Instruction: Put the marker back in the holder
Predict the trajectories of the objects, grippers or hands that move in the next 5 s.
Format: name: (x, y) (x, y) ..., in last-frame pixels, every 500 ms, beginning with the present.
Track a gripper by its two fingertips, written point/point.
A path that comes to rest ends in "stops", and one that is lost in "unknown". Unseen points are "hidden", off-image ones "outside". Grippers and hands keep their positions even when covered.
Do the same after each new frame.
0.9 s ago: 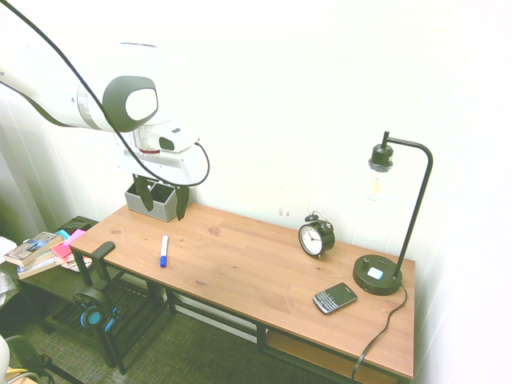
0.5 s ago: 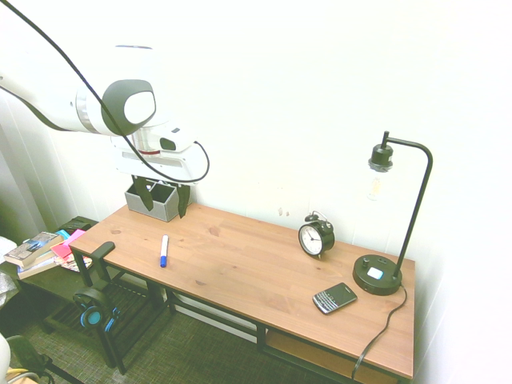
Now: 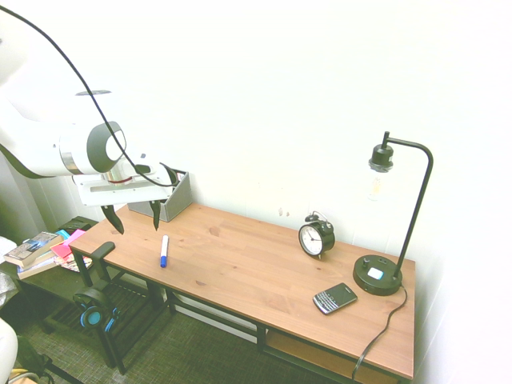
white marker with blue cap: (164, 251) (164, 251) (164, 251) (162, 251) (160, 252) (151, 234) (140, 210) (129, 186) (135, 189) (144, 198) (152, 195)
gripper: (157, 225)/(125, 229) (165, 243)/(135, 249) (172, 249)/(144, 255) (168, 252)/(150, 255) (164, 255)/(155, 256) (157, 251)/(155, 251) (113, 194)/(110, 193) (118, 181)/(116, 180) (130, 189)/(129, 187) (140, 201)/(139, 199) (147, 198)/(146, 196)

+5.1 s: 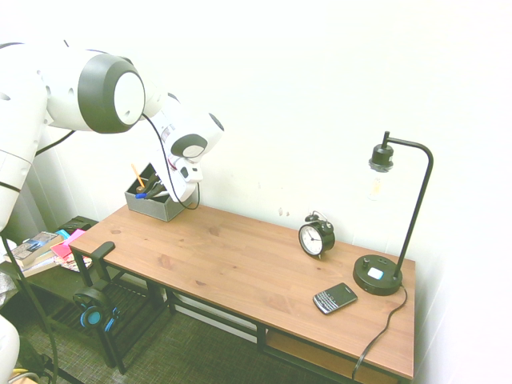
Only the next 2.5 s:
gripper: (148, 197)/(147, 195) (152, 196)/(152, 194) (152, 195)/(152, 193) (153, 197)/(151, 192) (149, 197)/(137, 183) (164, 180)/(139, 172)

